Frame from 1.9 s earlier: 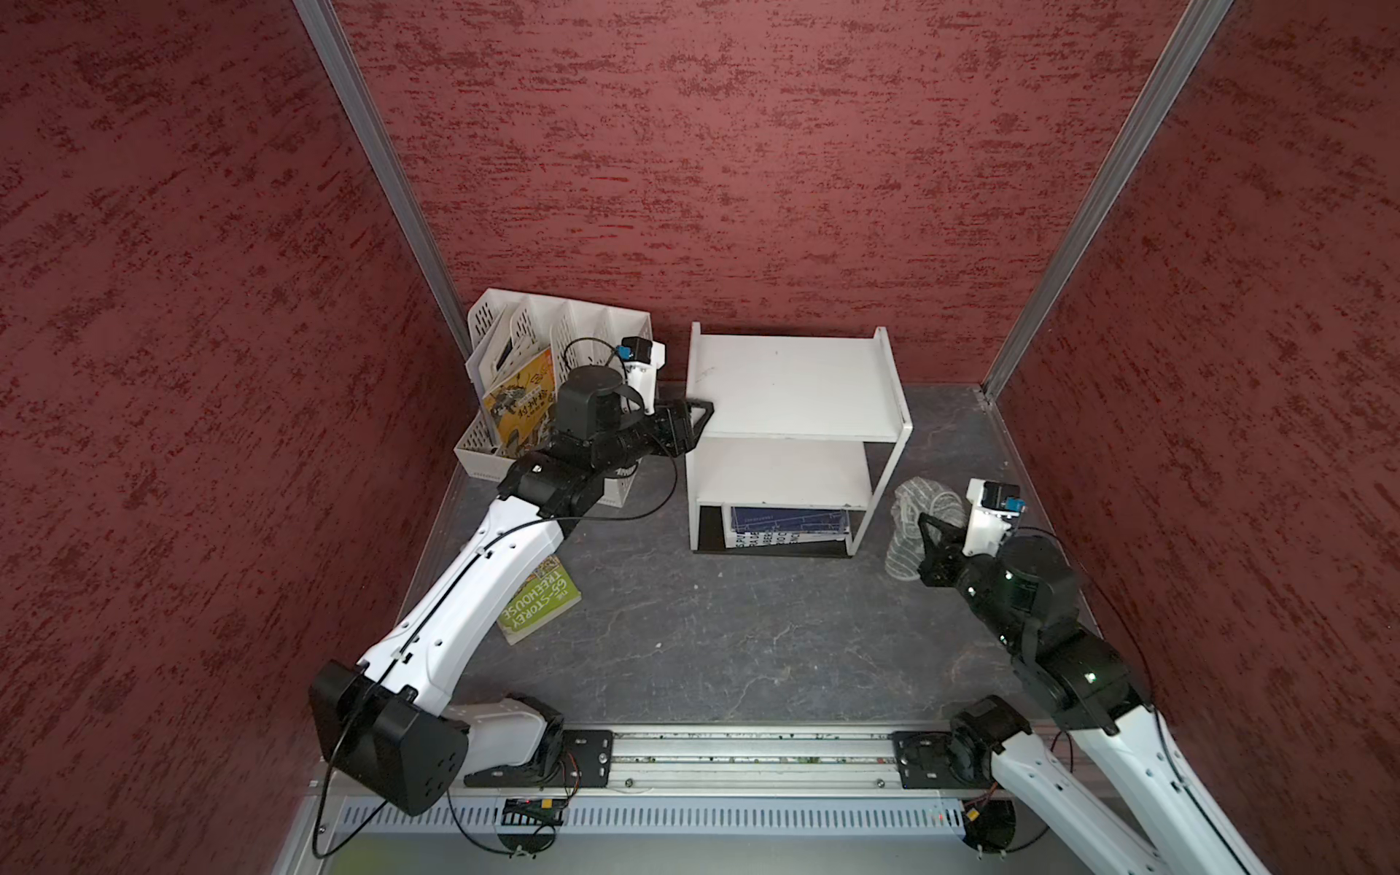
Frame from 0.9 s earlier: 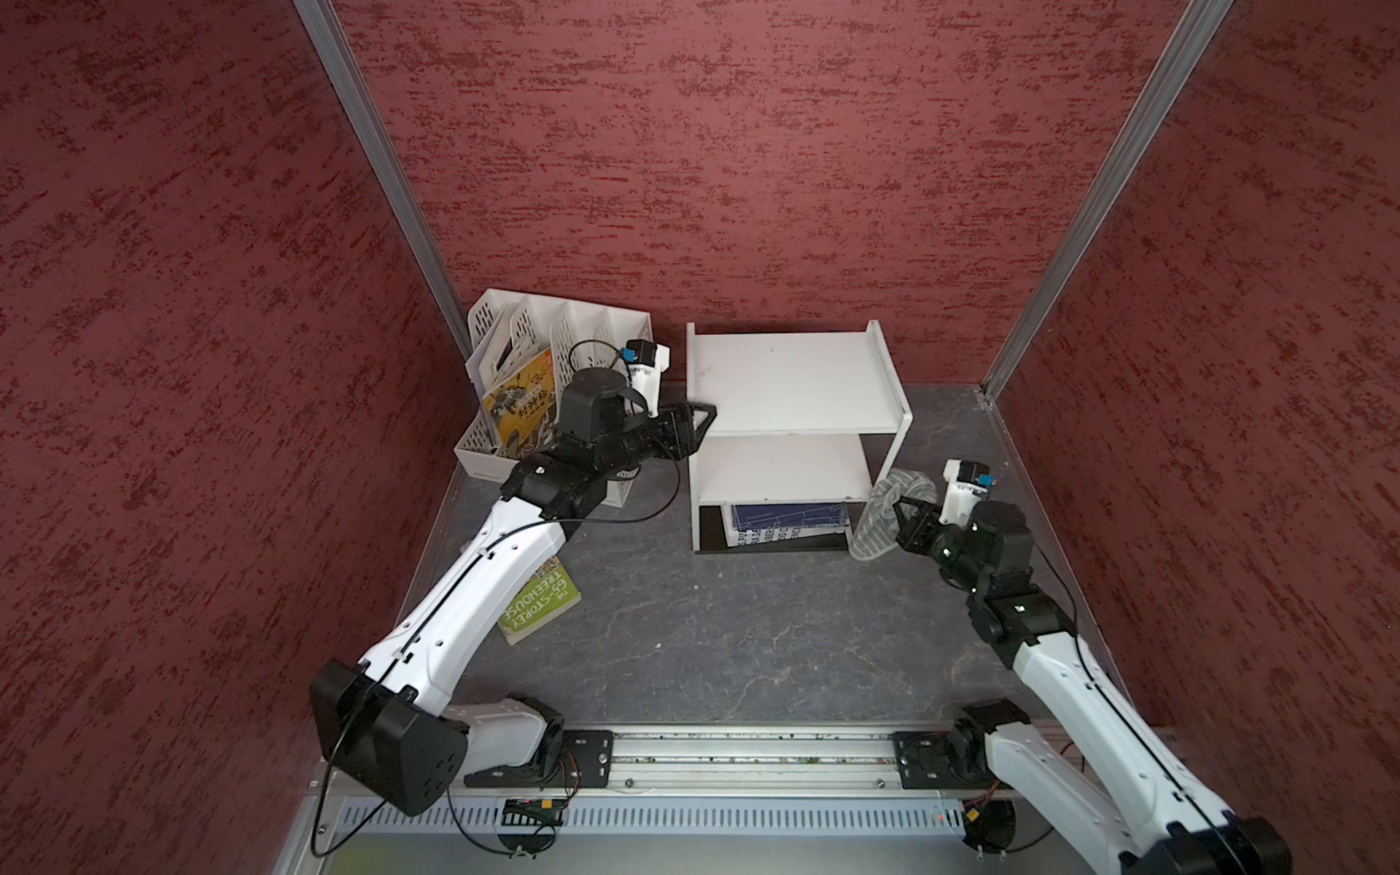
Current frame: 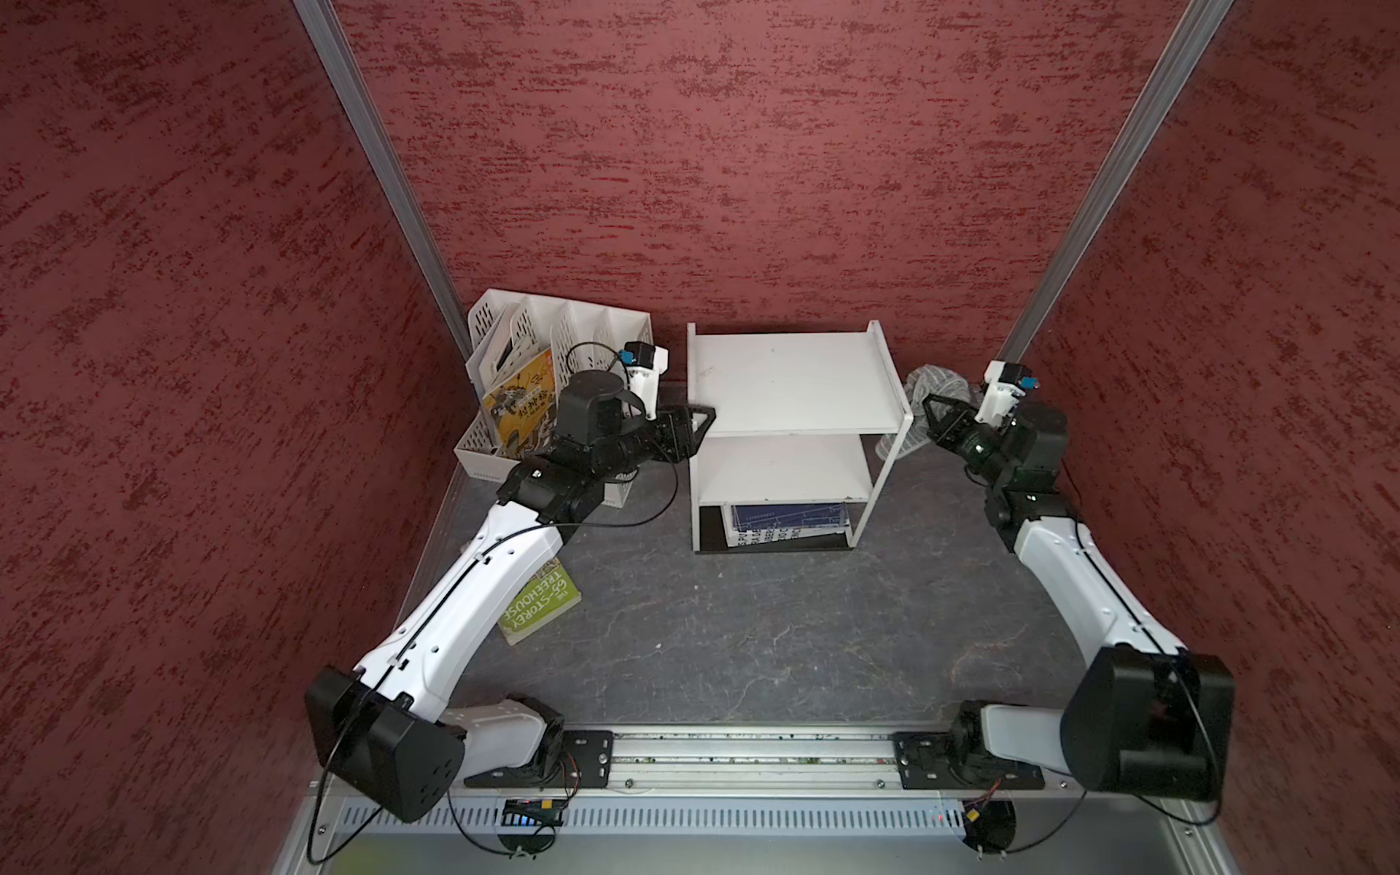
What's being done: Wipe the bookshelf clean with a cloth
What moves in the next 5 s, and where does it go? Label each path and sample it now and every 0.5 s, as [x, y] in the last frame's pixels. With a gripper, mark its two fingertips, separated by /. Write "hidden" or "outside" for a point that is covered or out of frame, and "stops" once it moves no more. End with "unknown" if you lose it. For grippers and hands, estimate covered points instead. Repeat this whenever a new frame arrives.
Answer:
grey striped cloth: [923, 407] [902, 362] [894, 361] hidden [934, 490] [915, 543] [887, 593] [875, 607] [845, 594] [722, 549] [643, 496]
robot's left gripper: [685, 410]/[712, 412] [686, 410]/[712, 413] [688, 409]/[714, 412] [680, 406]/[716, 411] [615, 439]/[662, 445] [685, 540]/[718, 557] [794, 588]/[824, 621] [842, 572]/[865, 598] [848, 572]/[849, 573] [702, 538]/[703, 539] [623, 475]/[624, 476]
robot's right gripper: [926, 395]/[928, 397] [894, 343]/[895, 345] [866, 351]/[867, 352] [859, 393]/[860, 394] [930, 432]/[932, 433] [926, 530]/[928, 531] [877, 591]/[878, 591] [869, 603]/[869, 602] [860, 594]/[861, 593] [894, 509]/[916, 506] [872, 426]/[897, 434]

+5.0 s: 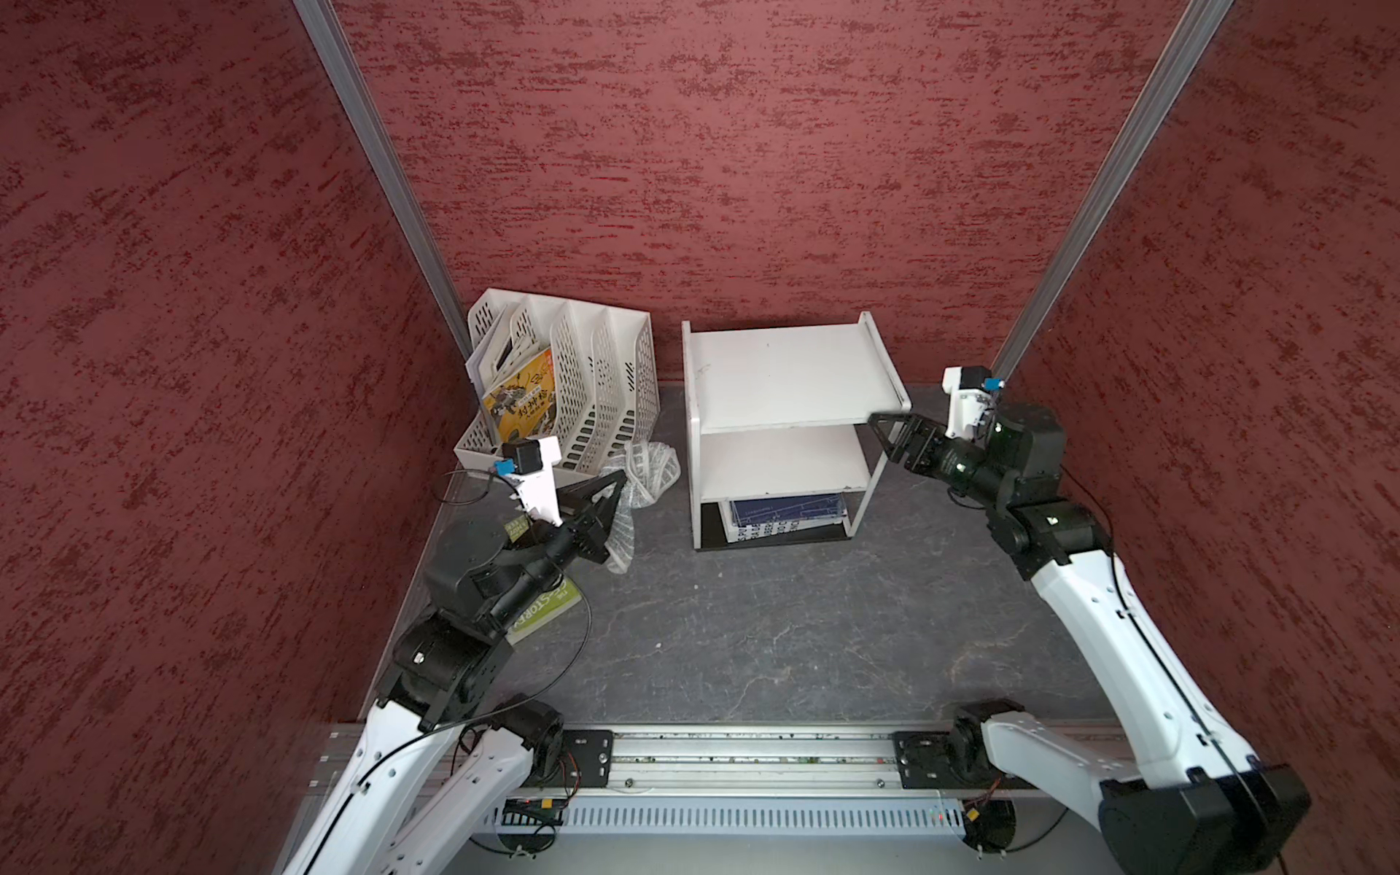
grey striped cloth: [639, 492] [665, 494] [672, 512] [673, 477] [672, 490] [637, 469] [640, 406] [667, 386] [665, 422] [670, 451] [671, 510]
robot's left gripper: [624, 474]/[625, 474] [663, 467]/[665, 467] [684, 500]/[685, 500] [684, 435]/[685, 436] [689, 469]/[691, 469] [627, 436]/[628, 436] [638, 372]/[639, 372] [679, 338]/[680, 338] [687, 378]/[688, 377] [676, 396]/[677, 396] [636, 471]/[637, 471]
robot's right gripper: [872, 418]/[897, 427] [868, 389]/[892, 396] [867, 391]/[890, 396] [866, 392]/[889, 397] [867, 393]/[890, 398] [867, 396]/[890, 400] [867, 398]/[891, 402] [866, 402]/[890, 405] [864, 401]/[888, 405] [864, 409]/[896, 412] [836, 473]/[871, 464]

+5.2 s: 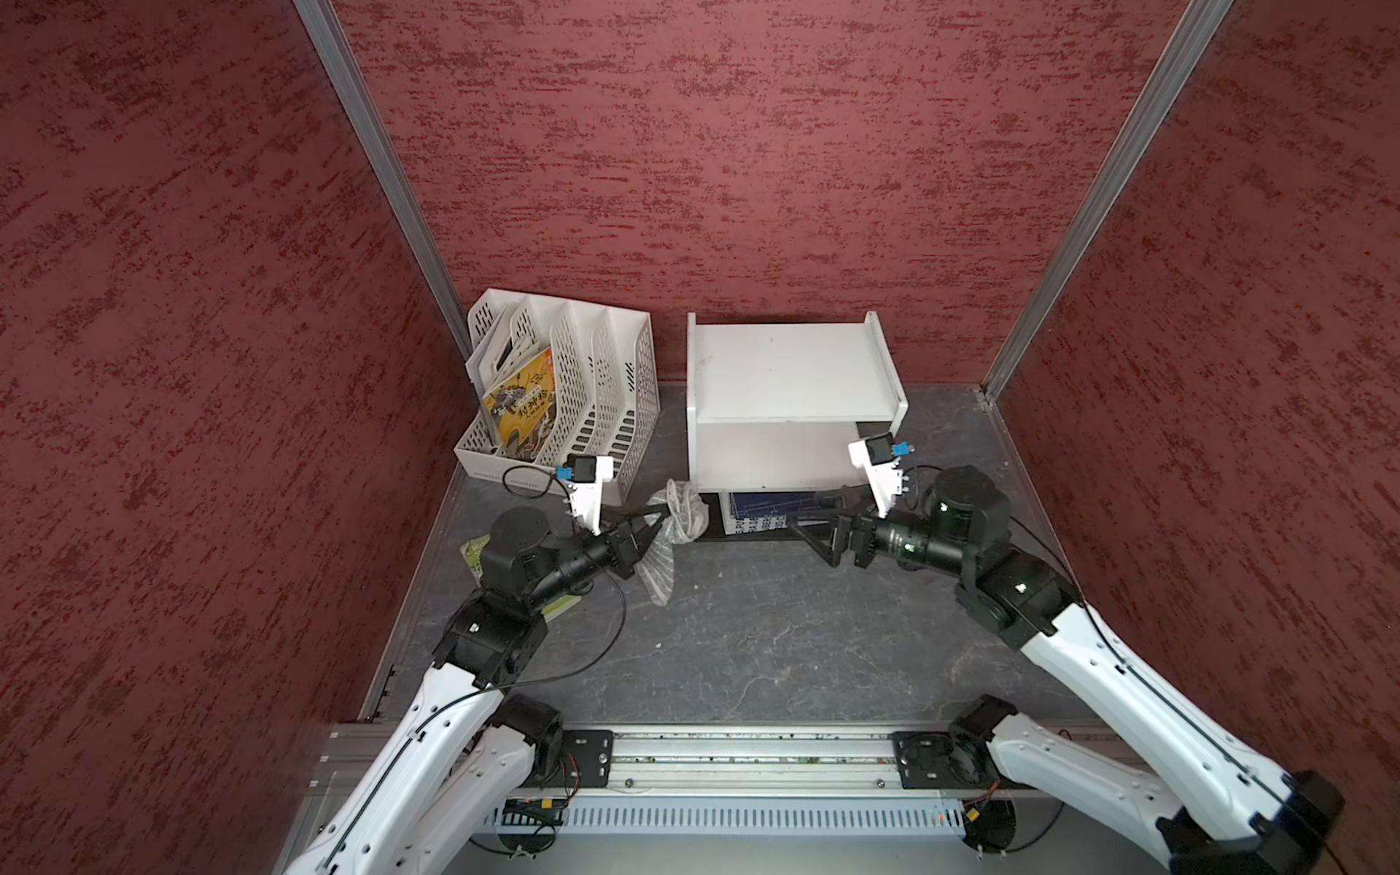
grey striped cloth: [672, 529] [727, 560] [731, 556] [797, 520] [810, 456] [750, 360] [714, 378] [714, 369] [723, 338] [820, 334] [851, 364]
robot's left gripper: [668, 508]/[669, 508] [729, 546]/[730, 546] [738, 537]/[738, 538] [681, 493]/[703, 512] [627, 423]/[663, 421] [670, 375]/[687, 368] [680, 370]/[689, 363] [683, 396]/[691, 389] stops
robot's right gripper: [787, 519]/[814, 499] [747, 565]/[753, 526] [732, 557]/[733, 549] [791, 525]/[792, 524] [823, 460]/[825, 458] [762, 357]/[764, 356] [722, 397]/[724, 396] [729, 380]/[731, 379] [718, 351]/[720, 351] [834, 343]/[836, 343] [864, 387]/[867, 387]

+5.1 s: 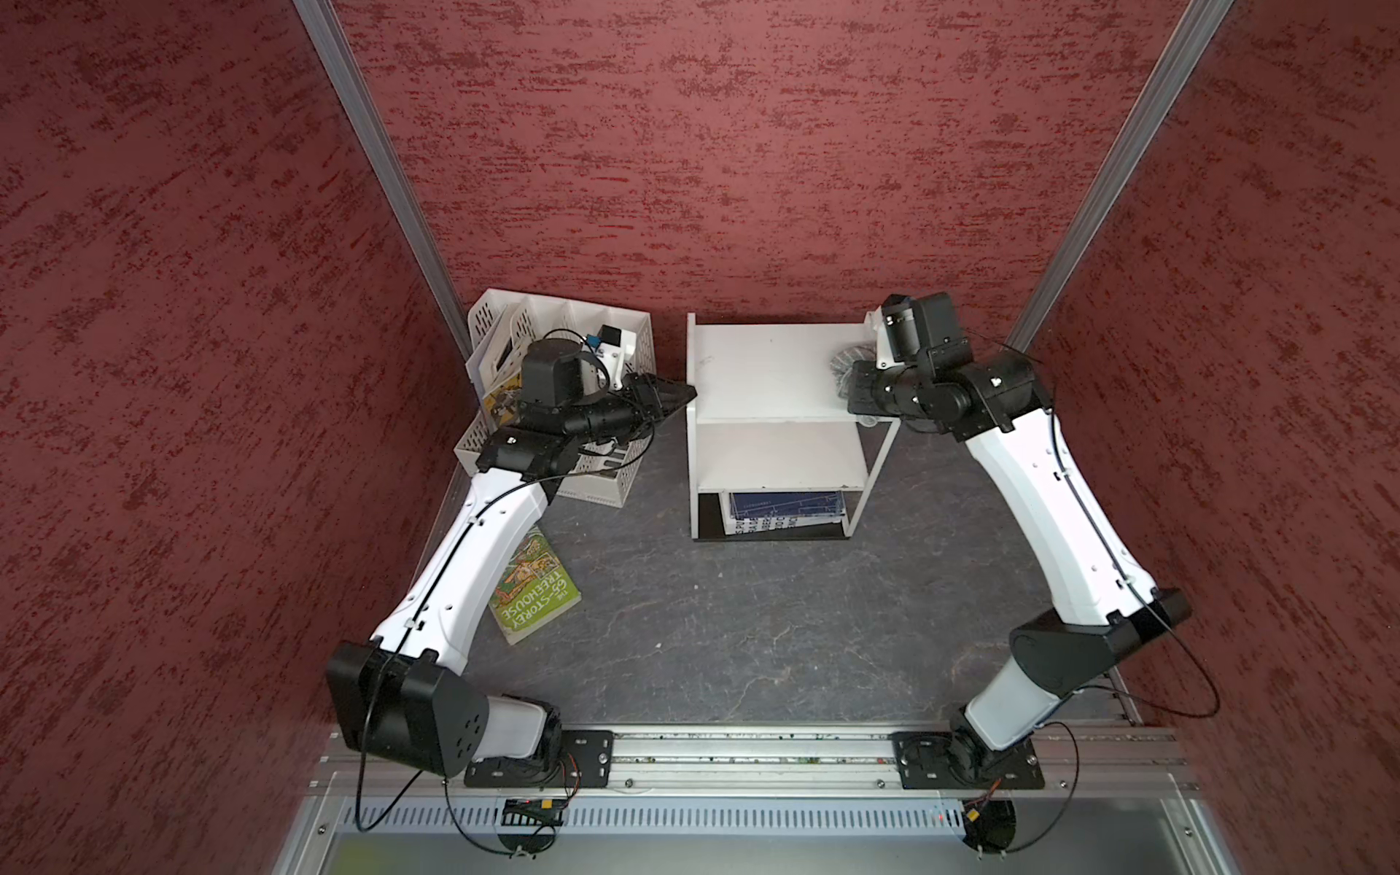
grey striped cloth: [857, 370] [793, 366] [775, 370] [800, 404] [867, 525] [860, 641] stops
robot's left gripper: [686, 401]/[695, 393] [686, 401]/[695, 393] [683, 405]/[697, 393] [645, 395]/[671, 375] [539, 438]/[567, 407] [529, 465]/[556, 429] [512, 491]/[547, 453] [477, 538]/[519, 499] [480, 538]/[531, 510] [520, 497]/[573, 487] [525, 490]/[580, 484]
robot's right gripper: [857, 390]/[860, 390] [732, 381]/[735, 381] [832, 383]/[835, 383] [785, 401]/[788, 401] [879, 538]/[881, 538] [857, 584]/[904, 589] [947, 520]/[1011, 541] [911, 538]/[965, 550] [882, 502]/[931, 501] [886, 489]/[935, 489] [886, 489]/[935, 489]

